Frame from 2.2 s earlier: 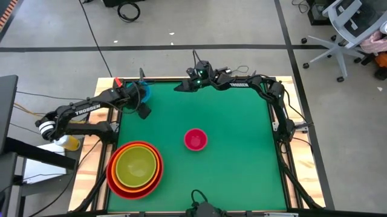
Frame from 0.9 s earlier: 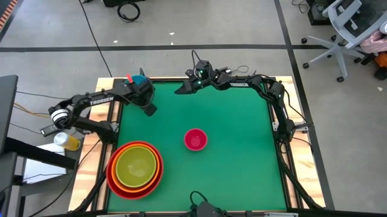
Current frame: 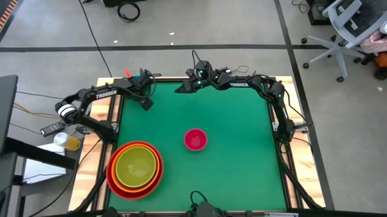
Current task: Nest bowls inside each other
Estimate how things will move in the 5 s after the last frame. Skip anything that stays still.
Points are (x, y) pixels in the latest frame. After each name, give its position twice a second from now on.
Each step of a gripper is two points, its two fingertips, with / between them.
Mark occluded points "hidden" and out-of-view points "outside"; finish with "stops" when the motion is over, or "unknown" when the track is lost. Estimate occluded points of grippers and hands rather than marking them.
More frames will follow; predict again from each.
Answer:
blue bowl: (137, 86) (140, 86) (153, 96) (157, 104) (160, 105) (162, 107) (165, 109) (167, 110) (170, 107) (172, 104) (172, 111)
robot's left gripper: (138, 95)/(143, 99) (142, 98)/(142, 98) (155, 107)/(155, 107) (155, 119)/(155, 119) (155, 118)/(155, 118) (158, 118)/(158, 118) (161, 116)/(161, 122) (154, 116)/(155, 122) (148, 112)/(150, 118) (140, 120)/(142, 125) (144, 118)/(145, 123)
robot's right gripper: (174, 92)/(176, 93) (173, 96)/(176, 97) (170, 99)/(173, 100) (169, 95)/(172, 93) (168, 99)/(172, 95) (171, 104)/(173, 101) (170, 105)/(170, 105) (174, 102)/(175, 101) (185, 95)/(185, 94) (182, 100)/(182, 100) (179, 103)/(180, 102)

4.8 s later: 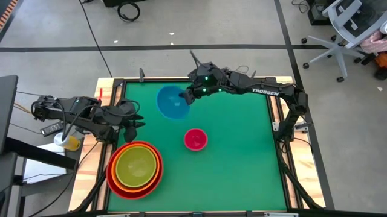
blue bowl: (173, 102) (171, 123) (164, 128) (155, 136) (152, 139) (143, 158) (143, 163) (141, 163) (139, 163) (138, 163) (137, 168)
robot's left gripper: (143, 118)/(145, 123) (143, 117)/(146, 122) (143, 112)/(145, 117) (136, 107)/(138, 111) (135, 107)/(137, 111) (135, 109)/(138, 113) (134, 110)/(137, 113) stops
robot's right gripper: (179, 96)/(179, 96) (178, 114)/(179, 113) (177, 120)/(177, 120) (162, 126)/(163, 125) (155, 126)/(155, 125) (142, 145)/(142, 144) (141, 150)/(141, 149) (141, 151)/(142, 146) (140, 138)/(142, 134) (146, 147)/(147, 141) (145, 158)/(145, 153)

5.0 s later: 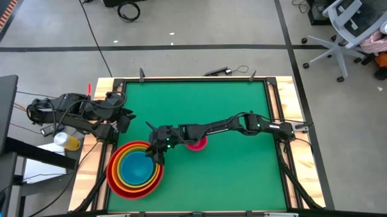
small pink bowl: (195, 139) (195, 139) (195, 139) (195, 139) (195, 139) (195, 140) (187, 134) (180, 125) (177, 125) (172, 128) (152, 144)
robot's left gripper: (133, 112)/(136, 116) (133, 112)/(136, 116) (133, 111)/(136, 115) (138, 112)/(141, 117) (147, 118)/(150, 123) (149, 119)/(152, 124) (157, 121)/(160, 125) (166, 116)/(171, 124) (170, 117)/(173, 121) (169, 118)/(170, 118) (151, 130)/(151, 130)
robot's right gripper: (145, 158)/(145, 153) (143, 148)/(145, 144) (168, 125)/(171, 121) (203, 130)/(207, 128) (204, 136)/(208, 134) (202, 137)/(203, 137) (196, 131)/(196, 131) (189, 122)/(190, 122) (186, 122)/(187, 121) (183, 123)/(187, 120) (192, 103)/(200, 99)

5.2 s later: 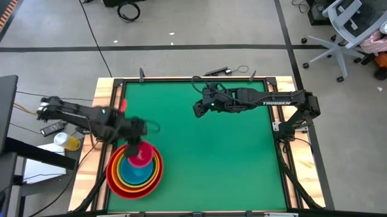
small pink bowl: (140, 154) (135, 167) stops
robot's left gripper: (142, 142)/(142, 143) (137, 153)/(137, 157) (141, 140)/(141, 149) (137, 119)/(137, 119) (137, 120)/(137, 120) (141, 123)/(141, 123) (142, 126)/(142, 126) (148, 130)/(148, 130) stops
robot's right gripper: (196, 104)/(204, 99) (195, 106)/(204, 102) (200, 112)/(207, 107) (236, 129)/(236, 129) (245, 123)/(245, 123) (238, 123)/(238, 123) (249, 126)/(249, 126) (247, 126)/(247, 126) (244, 130)/(244, 130) stops

